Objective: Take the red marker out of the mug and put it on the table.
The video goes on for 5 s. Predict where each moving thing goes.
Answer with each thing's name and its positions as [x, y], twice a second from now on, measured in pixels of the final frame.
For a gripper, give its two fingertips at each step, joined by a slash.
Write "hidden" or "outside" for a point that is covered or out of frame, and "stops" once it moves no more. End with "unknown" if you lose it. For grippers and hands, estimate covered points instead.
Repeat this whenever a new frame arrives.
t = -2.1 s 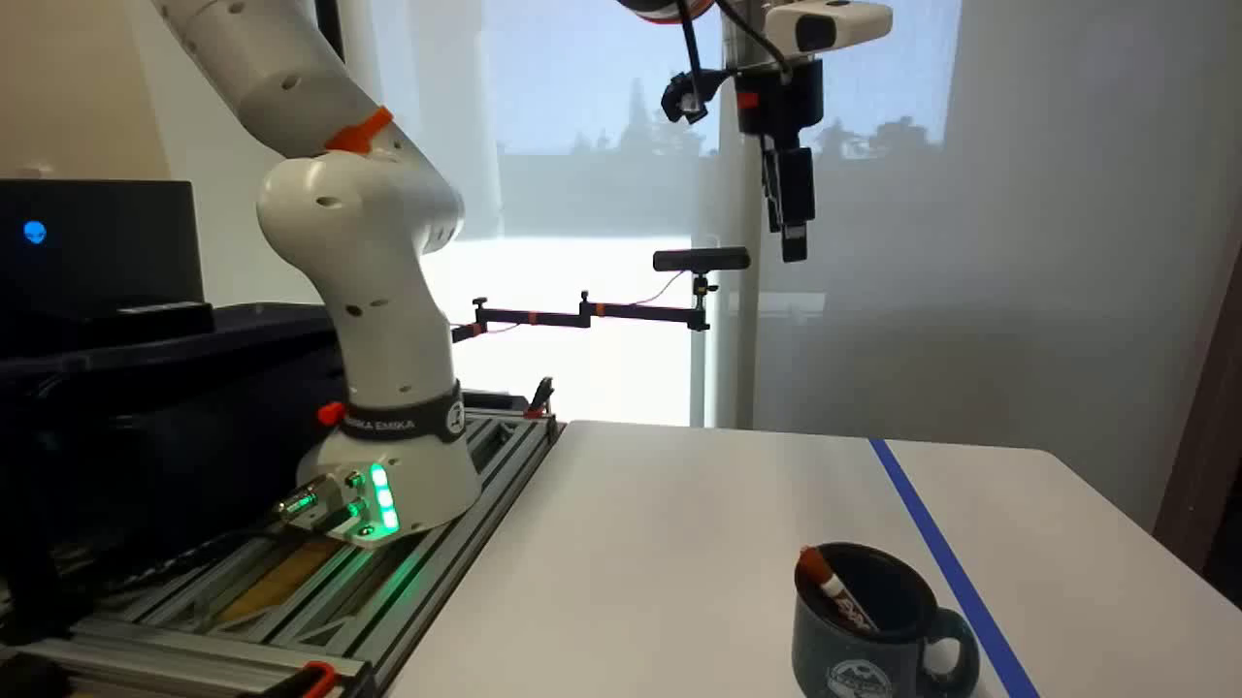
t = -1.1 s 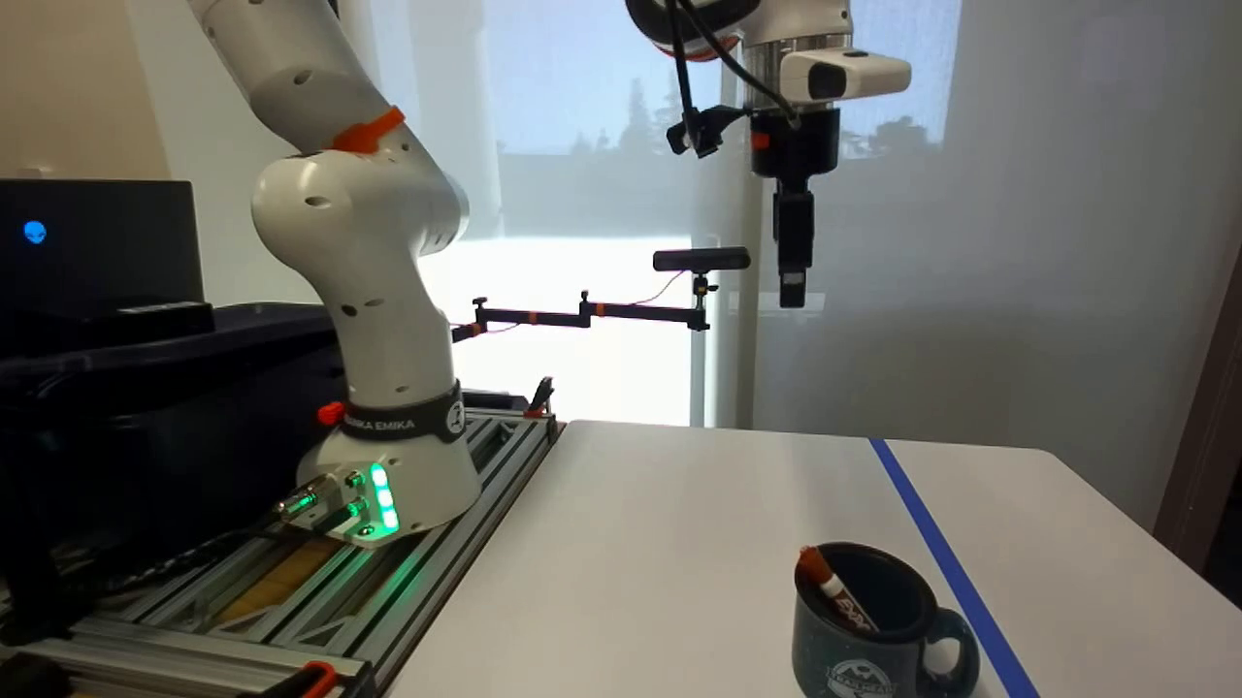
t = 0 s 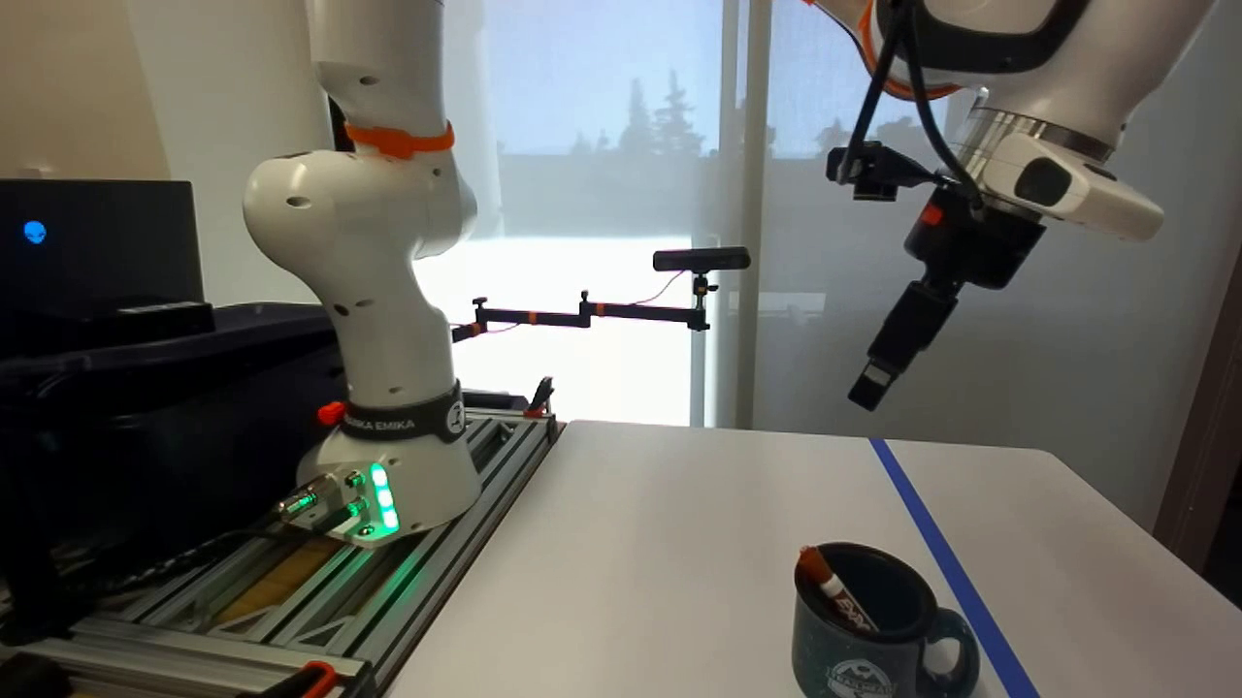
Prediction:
red marker: [856, 611] [856, 611] [856, 611] [856, 611] [856, 611] [856, 611] [856, 611] [856, 611] [856, 611] [856, 611] [864, 572]
gripper: [862, 407]/[883, 380] [883, 474]/[899, 432] [904, 527]/[918, 476] [880, 551]/[895, 497] [872, 568]/[882, 510] [876, 584]/[882, 545] [860, 605]/[866, 563] [852, 605]/[857, 572] [842, 614]/[848, 579] [835, 618]/[840, 583] [836, 604]/[838, 588]

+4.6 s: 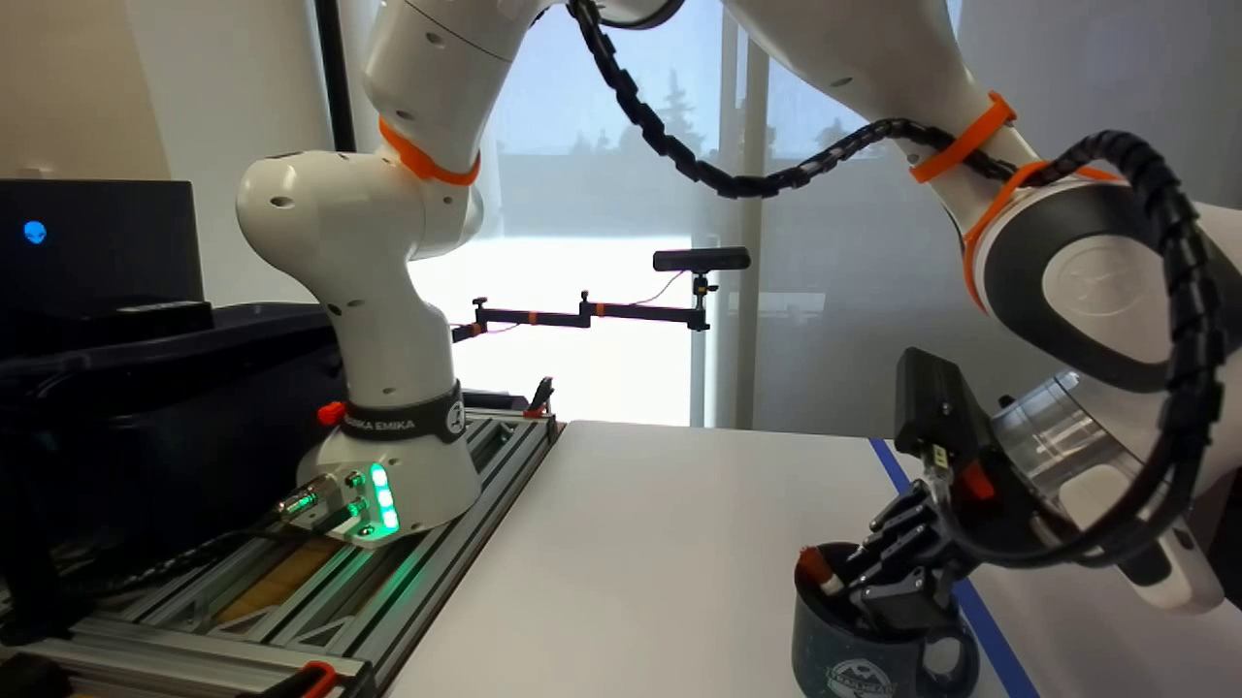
red marker: [856, 611] [867, 562] [877, 514] [815, 460] [758, 497] [725, 536] [711, 567] [704, 580] stops
gripper: [833, 617]/[838, 585] [838, 595]/[840, 579] [857, 515]/[857, 502] [799, 461]/[797, 449] [743, 503]/[740, 490] [713, 554]/[708, 539] [702, 583]/[695, 568] [697, 608]/[682, 578] [711, 612]/[674, 544] [699, 555]/[669, 496] [695, 477]/[683, 428]

